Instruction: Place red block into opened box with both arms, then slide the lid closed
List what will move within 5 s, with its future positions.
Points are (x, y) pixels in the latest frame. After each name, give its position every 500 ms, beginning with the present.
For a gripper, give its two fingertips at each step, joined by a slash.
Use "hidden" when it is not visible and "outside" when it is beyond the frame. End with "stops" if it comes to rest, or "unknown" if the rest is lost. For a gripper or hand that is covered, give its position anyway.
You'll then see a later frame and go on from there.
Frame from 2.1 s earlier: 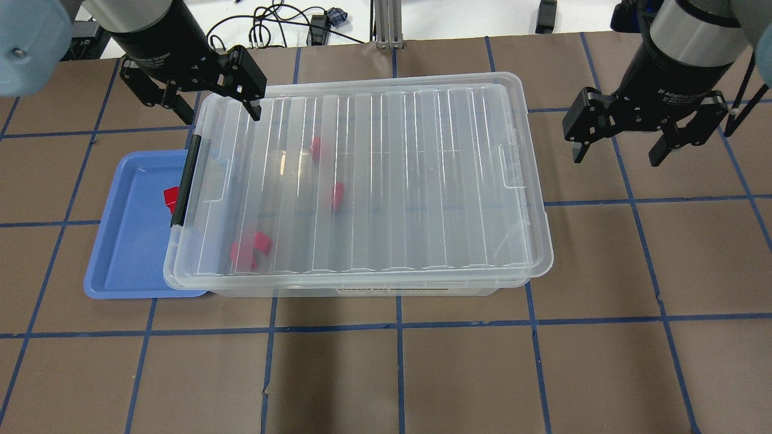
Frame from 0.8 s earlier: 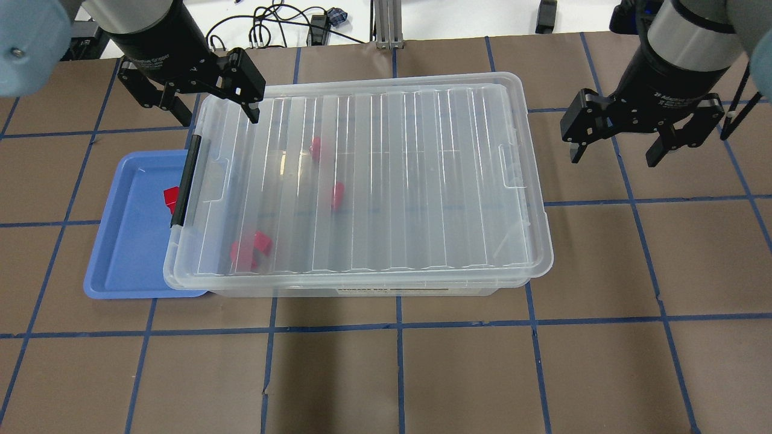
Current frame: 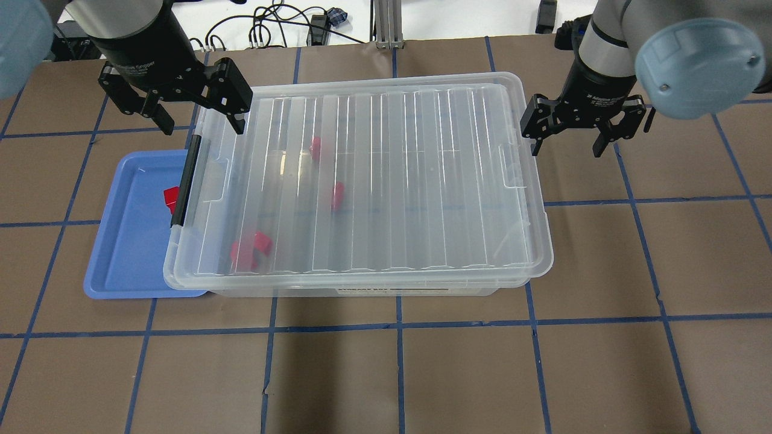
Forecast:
clear plastic lid: (363, 178) (363, 178) (363, 178) (363, 178) (365, 178) (376, 178) (397, 177) (418, 177) (439, 176) (460, 176) (467, 176)
red block: (174, 200) (174, 200) (174, 200) (174, 200) (174, 200) (174, 200) (174, 200) (174, 200) (174, 200) (174, 200) (161, 186)
robot's left gripper: (176, 130)/(240, 128) (172, 128)/(237, 127) (177, 134)/(241, 132) (179, 131)/(242, 129) (178, 129)/(242, 126) (152, 129)/(214, 124) (104, 139)/(153, 141) (109, 164)/(149, 167) (128, 182)/(166, 182) (146, 202)/(182, 196) (156, 209)/(189, 202)
robot's right gripper: (537, 151)/(594, 152) (526, 155)/(579, 156) (522, 156)/(575, 157) (525, 155)/(577, 154) (526, 157)/(577, 156) (535, 155)/(586, 154) (558, 153)/(608, 150) (581, 153)/(630, 148) (606, 155)/(656, 147) (620, 155)/(669, 147) (627, 155)/(676, 145)

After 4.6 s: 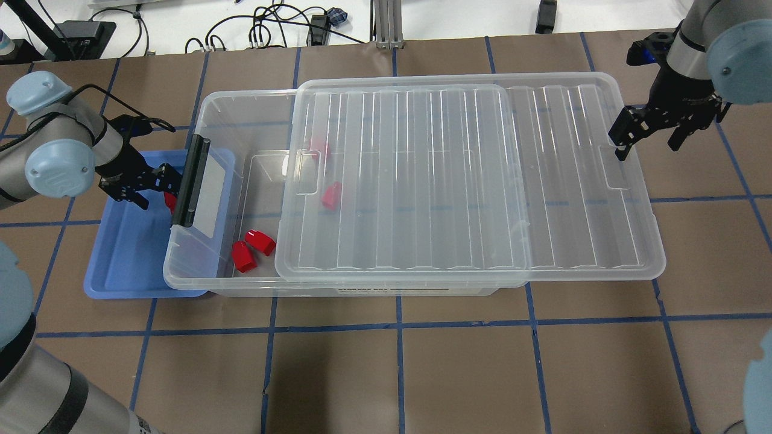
red block: (174, 200) (158, 183) (141, 166) (125, 149) (163, 148) (204, 147) (239, 158) (253, 180) (260, 198) (268, 207) (270, 210)
robot's left gripper: (149, 205)/(184, 199) (157, 208)/(188, 202) (161, 201)/(175, 198) (126, 158)/(142, 157) (163, 104)/(181, 104) (210, 127)/(229, 127) (231, 160)/(249, 159) (252, 178)/(268, 176) (255, 197)/(271, 195) (249, 195)/(277, 191) (224, 159)/(271, 152)
robot's right gripper: (621, 156)/(670, 147) (628, 155)/(678, 144) (632, 155)/(681, 144) (634, 153)/(683, 143) (652, 123)/(707, 111) (680, 99)/(744, 86) (693, 96)/(762, 85) (693, 102)/(762, 91) (690, 104)/(758, 94) stops

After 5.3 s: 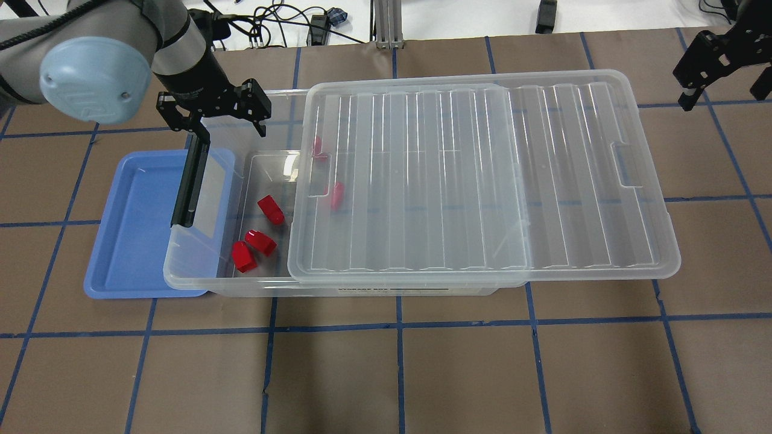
clear plastic lid: (475, 176) (475, 176) (475, 176) (475, 176) (475, 176) (475, 176) (472, 176) (454, 177) (435, 179) (416, 180) (389, 181)
robot's left gripper: (212, 141)/(262, 134) (192, 125)/(248, 116) (163, 132)/(227, 124) (137, 119)/(207, 112) (134, 121)/(204, 114) (134, 119)/(205, 111) (136, 124)/(205, 116) (165, 127)/(230, 119) (176, 136)/(239, 130) stops
robot's right gripper: (686, 106)/(753, 96) (690, 111)/(754, 102) (685, 117)/(745, 111) (667, 135)/(723, 129) (659, 140)/(713, 133) (655, 145)/(709, 138) (652, 145)/(706, 139) (647, 145)/(700, 139) (629, 146)/(682, 142) (591, 147)/(643, 148) (560, 151)/(613, 153)

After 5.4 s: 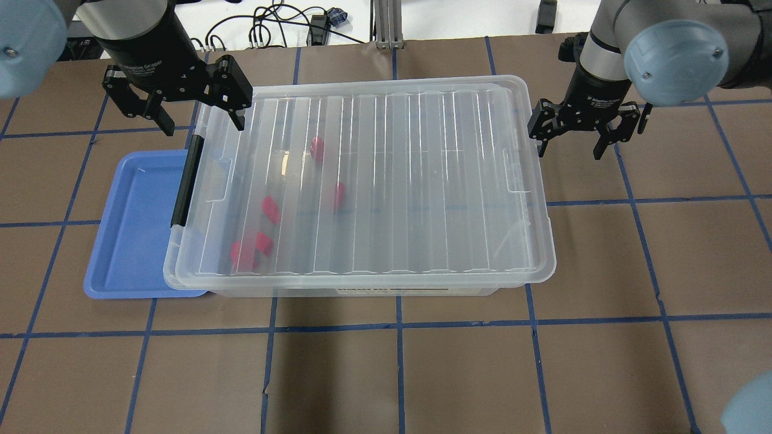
robot's right gripper: (542, 153)/(594, 155) (546, 134)/(601, 137) (539, 130)/(605, 139) (523, 141)/(594, 150) (530, 138)/(603, 148) (532, 134)/(604, 145) stops

